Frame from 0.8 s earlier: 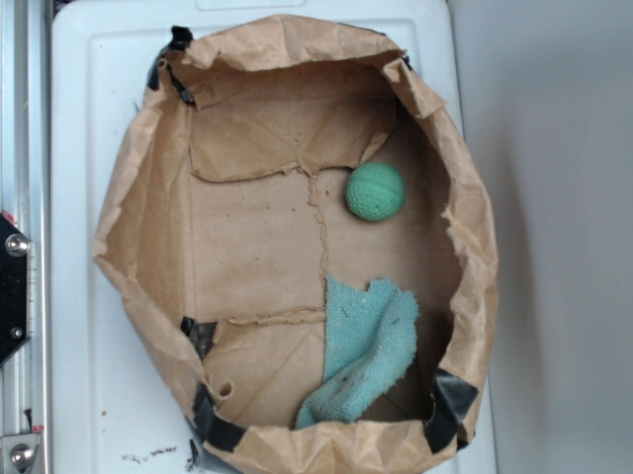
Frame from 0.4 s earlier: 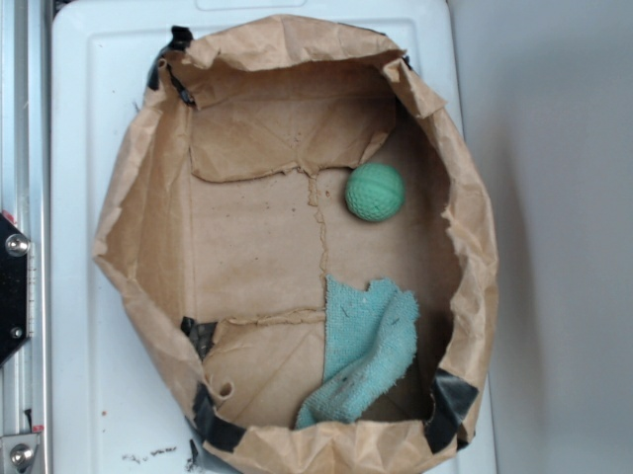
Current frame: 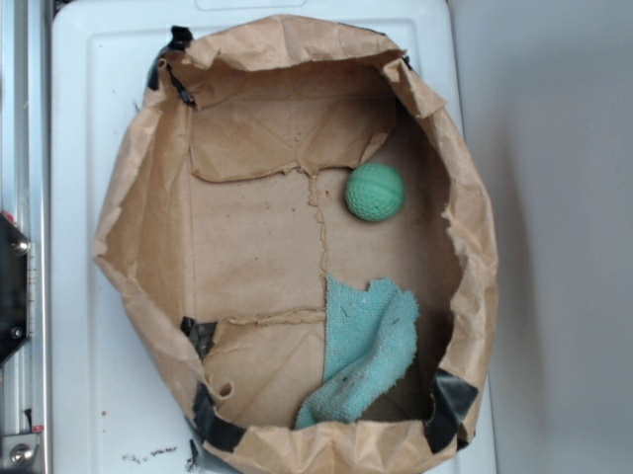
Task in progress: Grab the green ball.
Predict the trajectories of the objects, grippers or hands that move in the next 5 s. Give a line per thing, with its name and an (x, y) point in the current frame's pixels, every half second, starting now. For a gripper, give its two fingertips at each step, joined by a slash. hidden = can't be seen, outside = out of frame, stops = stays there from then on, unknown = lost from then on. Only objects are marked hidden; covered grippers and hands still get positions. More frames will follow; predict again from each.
black robot gripper: outside (148, 222)/(143, 351) (249, 211)/(244, 335) (338, 195)/(336, 312) (357, 188)/(355, 301) (364, 186)/(363, 298) (352, 154)/(362, 265) (355, 157)/(367, 247) (359, 161)/(373, 228) (351, 162)/(364, 223) (335, 163)/(346, 226)

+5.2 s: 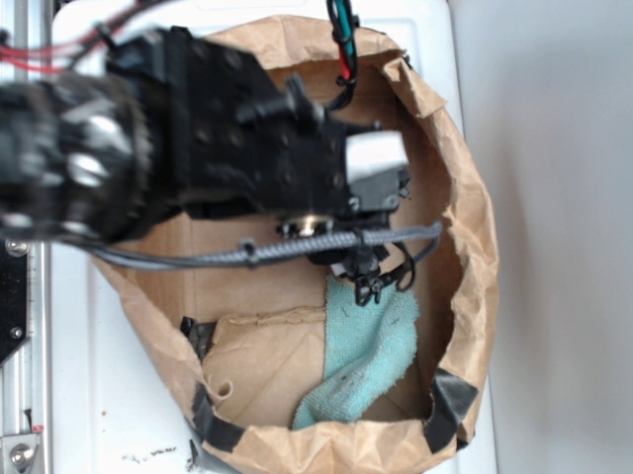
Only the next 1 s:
green dimpled ball: hidden (310, 190) (272, 196)
black robot gripper: (328, 163)/(338, 227) (312, 152)/(320, 230) (269, 154)/(277, 237)

